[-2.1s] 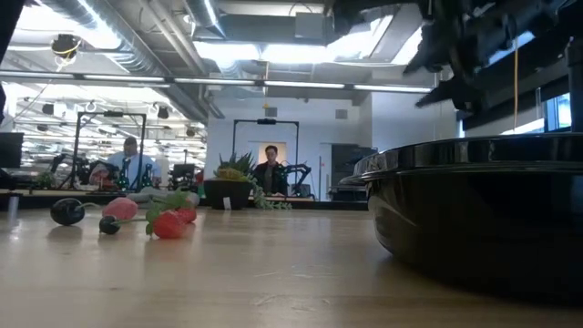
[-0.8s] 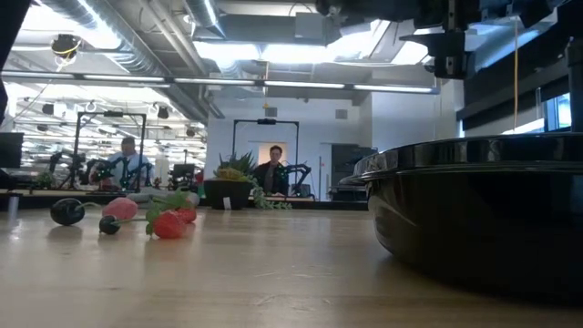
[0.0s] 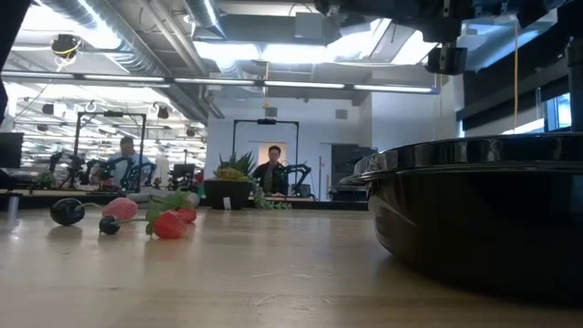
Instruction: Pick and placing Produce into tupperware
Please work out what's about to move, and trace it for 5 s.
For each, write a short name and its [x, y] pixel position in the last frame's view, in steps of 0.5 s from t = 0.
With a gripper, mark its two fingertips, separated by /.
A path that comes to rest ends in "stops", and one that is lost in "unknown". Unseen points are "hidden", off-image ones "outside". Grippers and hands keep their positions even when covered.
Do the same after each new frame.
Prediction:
robot's left gripper: [403, 15]/[411, 13] [400, 18]/[408, 17] [400, 18]/[408, 16] [400, 15]/[410, 13] [399, 15]/[419, 8] [305, 73]/[313, 60] [287, 79]/[295, 48] [254, 91]/[256, 55] [167, 104]/[152, 84] [142, 164]/[111, 158] [127, 214]/[94, 222]
robot's right gripper: outside/[392, 17] outside/[392, 19] outside/[392, 18] outside/[392, 17] outside/[400, 19] outside/[515, 13] outside outside outside outside outside/[544, 29]

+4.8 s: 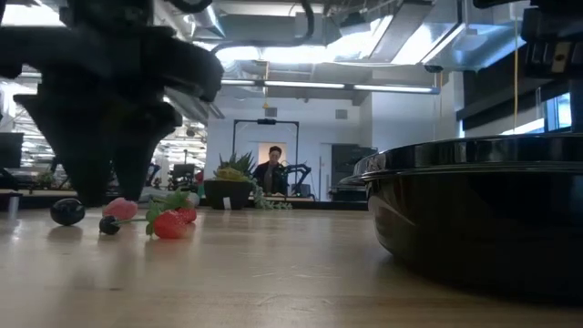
small dark berry: [109, 225] [109, 225] [109, 225] [109, 225] [113, 224] [120, 224] stops
robot's left gripper: [133, 201]/[100, 207] [131, 220]/[99, 228] [130, 222]/[97, 229] [118, 241]/[86, 250] [106, 244]/[94, 248] [102, 246]/[99, 247] [108, 245]/[97, 248] [115, 244]/[96, 250] [125, 242]/[105, 249] [132, 241]/[112, 248] [136, 241]/[117, 248]

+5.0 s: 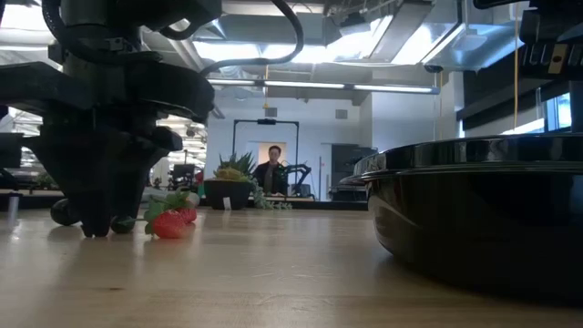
small dark berry: [122, 224] [126, 224] [127, 224] [129, 224] [129, 224] [121, 221] [177, 150] [279, 34] [339, 36] [425, 79] [468, 107]
robot's left gripper: [136, 241]/[117, 248] [140, 241]/[121, 247] [140, 240]/[122, 247] [140, 241]/[130, 245] [138, 242]/[134, 244] [124, 245]/[123, 246] [170, 164]/[170, 164] [344, 3]/[344, 2] outside outside outside
robot's right gripper: outside/[546, 34] outside/[547, 34] outside/[547, 34] outside/[546, 34] outside/[546, 34] outside/[546, 34] outside/[529, 36] [509, 4]/[509, 45] outside outside outside

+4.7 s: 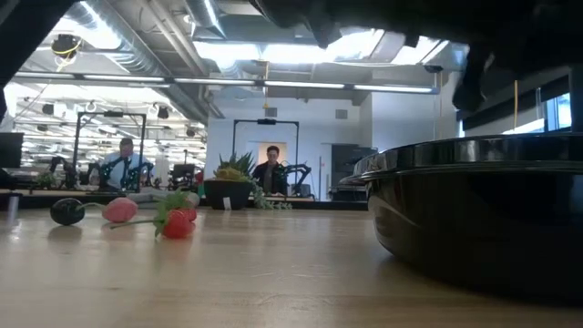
small dark berry: [465, 99] [470, 112] [473, 119] hidden hidden hidden hidden hidden hidden hidden hidden
robot's left gripper: outside outside outside outside [372, 69]/[381, 51] [199, 53]/[199, 38] [185, 172]/[194, 169] [210, 173]/[227, 165] [192, 185]/[213, 176] [174, 236]/[192, 239] [172, 237]/[182, 239]

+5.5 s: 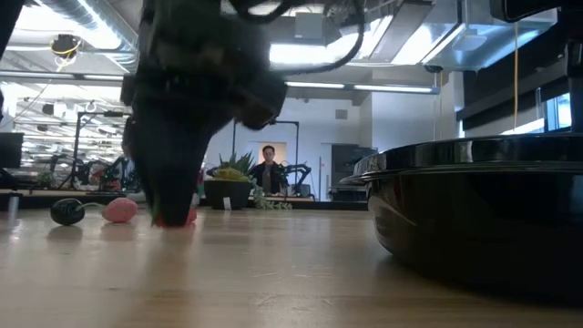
red strawberry with stem: [171, 211] [376, 28] [407, 63] [427, 112] hidden hidden hidden hidden hidden hidden hidden
robot's left gripper: [168, 229]/[174, 228] [377, 59]/[393, 23] [417, 70]/[434, 47] [432, 142]/[454, 122] [431, 142]/[472, 97] [389, 71]/outside [107, 55]/[111, 29] outside outside outside outside

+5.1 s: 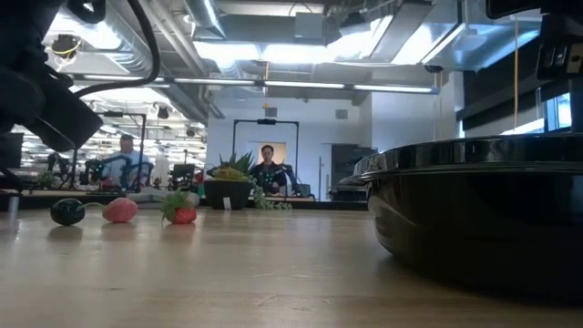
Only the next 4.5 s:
robot's left gripper: outside outside [250, 97]/[270, 54] outside outside outside outside outside stops
robot's right gripper: outside outside outside outside outside outside outside outside/[368, 7] outside outside

